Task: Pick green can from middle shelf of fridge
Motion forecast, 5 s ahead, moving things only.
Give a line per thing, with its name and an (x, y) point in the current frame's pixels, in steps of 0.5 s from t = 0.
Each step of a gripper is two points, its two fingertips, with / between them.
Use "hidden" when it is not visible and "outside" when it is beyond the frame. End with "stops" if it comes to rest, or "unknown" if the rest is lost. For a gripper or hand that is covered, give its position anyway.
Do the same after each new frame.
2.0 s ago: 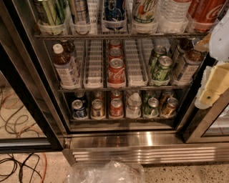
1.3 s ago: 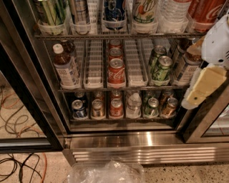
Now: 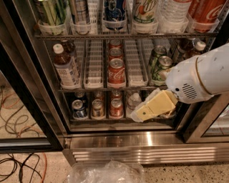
robot gripper: (134, 117)/(160, 74) (126, 121)/(162, 83) (114, 133)/(157, 103) (103, 142)/(151, 120) (101, 143)/(152, 126) (98, 146)/(152, 136) (93, 145)/(150, 140) stops

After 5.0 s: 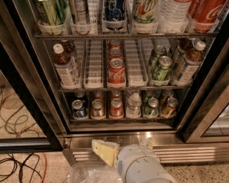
robot gripper: (93, 144)/(151, 139) (96, 141)/(153, 135) (99, 135)/(156, 128) (101, 131)/(157, 126) (107, 128)/(160, 124) (119, 123)/(171, 125) (128, 116)/(181, 123) (126, 113)/(178, 120) (128, 100)/(177, 108) (129, 99)/(179, 107) (129, 95)/(180, 103)

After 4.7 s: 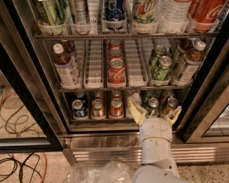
robot gripper: (129, 99)/(180, 107) (129, 93)/(181, 101) (129, 88)/(181, 95) (129, 85)/(180, 90) (131, 79)/(182, 83) (135, 74)/(181, 78) (141, 71)/(175, 74) (141, 72)/(175, 74) (137, 73)/(179, 76) (138, 72)/(179, 75) (145, 66)/(179, 70)

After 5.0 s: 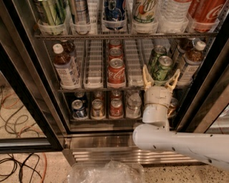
green soda can: (162, 69) (162, 69) (162, 69) (162, 69) (162, 68) (161, 68) (161, 68) (162, 67) (163, 63) (166, 60) (172, 62)
robot gripper: (145, 66)/(179, 70) (146, 64)/(181, 70) (146, 66)/(175, 69) (147, 62)/(176, 65) (150, 60)/(175, 62) (152, 59)/(173, 61) (152, 59)/(173, 61) (152, 59)/(173, 61) (154, 54)/(175, 56) (157, 51)/(179, 51) (161, 55)/(185, 51)

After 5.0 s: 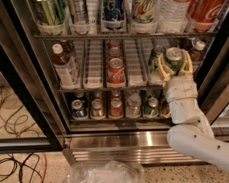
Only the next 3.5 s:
green soda can: (172, 62) (181, 70) (183, 80) (178, 80) (171, 85) (163, 92) (155, 99) (153, 99)
robot gripper: (161, 55)/(185, 51) (170, 65)/(193, 57) (172, 76)/(194, 66) (167, 77)/(187, 66) (160, 83)/(179, 69) (152, 91)/(170, 75) (143, 99)/(161, 81) (141, 99)/(158, 80)

